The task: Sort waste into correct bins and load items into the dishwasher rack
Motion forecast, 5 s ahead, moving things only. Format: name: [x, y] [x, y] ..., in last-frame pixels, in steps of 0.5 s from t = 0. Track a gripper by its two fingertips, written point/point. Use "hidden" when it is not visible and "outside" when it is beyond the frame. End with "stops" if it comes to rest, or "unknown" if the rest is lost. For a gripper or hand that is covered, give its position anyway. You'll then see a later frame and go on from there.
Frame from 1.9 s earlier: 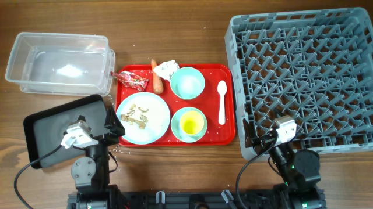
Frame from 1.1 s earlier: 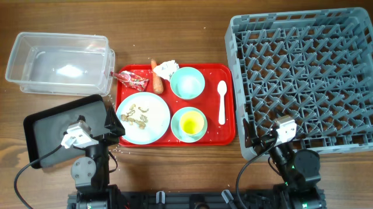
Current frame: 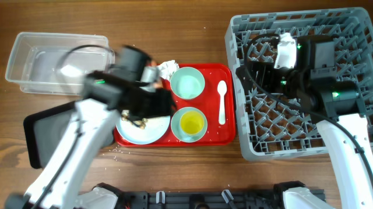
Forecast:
yellow cup: [192, 122] [188, 114] [180, 93] [173, 63] [191, 74] [211, 70] [258, 95] [262, 103] [256, 101] stops
robot's left gripper: [153, 112]/[175, 108] [180, 120]/[188, 122] [166, 90]/[166, 90] [163, 73]/[163, 73] [177, 81]/[177, 81] [167, 84]/[176, 69] [150, 79]/[161, 62] [144, 80]/[157, 64] [50, 100]/[76, 74] [47, 100]/[73, 74] [47, 100]/[73, 74]
robot's right gripper: [237, 71]/[265, 72] [243, 75]/[270, 81] [238, 74]/[261, 77] [198, 91]/[204, 65] [194, 86]/[195, 70] [210, 77]/[216, 65] [266, 101]/[284, 107] [237, 66]/[258, 66] [201, 86]/[210, 87] [246, 54]/[246, 55] [326, 44]/[327, 44]

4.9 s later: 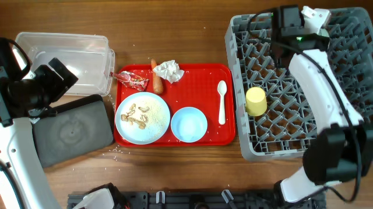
green bowl: hidden [298, 39] [280, 36] [283, 36] hidden hidden hidden hidden hidden [290, 66] [290, 66]
blue bowl: [189, 124] [189, 124] [189, 124] [189, 124] [189, 124] [189, 124] [189, 124] [189, 124] [189, 124] [189, 124] [197, 109]
robot's right gripper: [325, 44]/[326, 44] [307, 51]/[310, 50] [303, 46]/[303, 46] [294, 33]/[313, 43] [292, 50]/[296, 54] [328, 36]/[328, 36] [366, 45]/[367, 45] [336, 43]/[336, 43] [315, 52]/[320, 51] [218, 72]/[231, 68] [200, 121]/[209, 118]

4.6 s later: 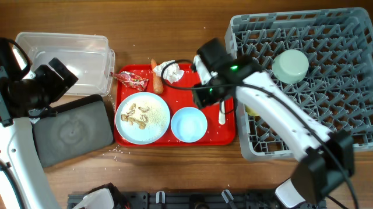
blue bowl: [189, 124] [200, 103] [252, 59] [320, 49] [357, 54] [345, 63] [330, 74] [325, 78] stops
white spoon: [222, 102] [222, 102] [222, 102] [222, 102] [222, 102] [222, 102] [222, 102] [218, 98] [230, 77] [246, 50] [241, 54]
robot's right gripper: [195, 100]/[209, 94] [201, 123]/[207, 121] [271, 57]/[271, 57] [368, 54]/[368, 54] [372, 51]/[372, 51] [321, 60]/[339, 56] [209, 84]/[226, 80] [215, 103]/[220, 103] [246, 48]/[247, 48] [238, 50]/[253, 49] [279, 96]/[320, 89]

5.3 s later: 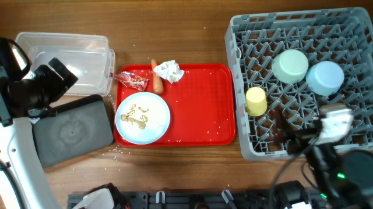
crumpled white napkin: [168, 71] [168, 71] [168, 71] [170, 71] [173, 72] [146, 69] [77, 70] [72, 74] stops
red wrapper: [131, 80] [131, 80] [131, 80] [131, 80] [131, 80] [131, 80] [131, 80] [130, 80] [125, 81] [101, 78] [78, 74]
robot's left gripper: [47, 100]/[73, 74] [47, 100]/[73, 74] [47, 99]/[72, 73] [147, 71]/[171, 65] [170, 71]/[177, 70] [136, 50]/[136, 50] [70, 59]/[92, 41] [123, 84]/[144, 80] [132, 84]/[132, 84] [100, 57]/[100, 57] [112, 69]/[133, 60]
robot's right gripper: [279, 106]/[320, 98] [251, 111]/[282, 104] stops

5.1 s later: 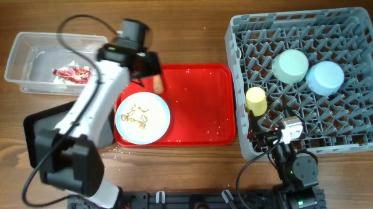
carrot: [157, 77] hidden hidden hidden [72, 129] [71, 133] stops
light blue plate: [143, 118] [143, 118] [143, 118] [143, 118] [143, 118] [143, 118] [139, 109] [105, 113] [85, 108] [83, 105] [149, 74]
peanut and rice scraps: [137, 116] [137, 116] [137, 116] [137, 116] [137, 116] [137, 116] [130, 109] [94, 119] [83, 122] stops
robot's left gripper: [134, 72]/[155, 67] [157, 87]/[163, 87] [96, 97]/[102, 93] [78, 140]/[90, 114] [157, 113]/[173, 112] [171, 120]/[171, 120] [165, 110]/[165, 110] [127, 100]/[127, 100] [94, 88]/[94, 88] [66, 99]/[66, 99] [162, 66]/[162, 66]

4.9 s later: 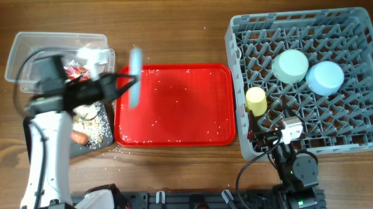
light blue plate: [135, 77] [207, 63] [219, 61] [184, 72] [170, 88] stops
robot's left gripper: [131, 80]/[131, 80] [242, 43]/[242, 43] [206, 42]/[212, 36] [113, 113]/[145, 118] [96, 122]/[133, 130] [114, 113]/[147, 130] [125, 111]/[155, 114] [136, 100]/[162, 93] [126, 99]/[149, 88] [126, 99]/[149, 88] [135, 96]/[146, 90]
robot's right gripper: [251, 111]/[282, 104] [251, 111]/[282, 103] [251, 111]/[282, 103] [251, 111]/[282, 103] [251, 111]/[282, 103] [251, 111]/[282, 103] [251, 111]/[282, 103] [251, 111]/[282, 103] [244, 114]/[271, 105] [231, 102]/[255, 97] [194, 98]/[210, 98]

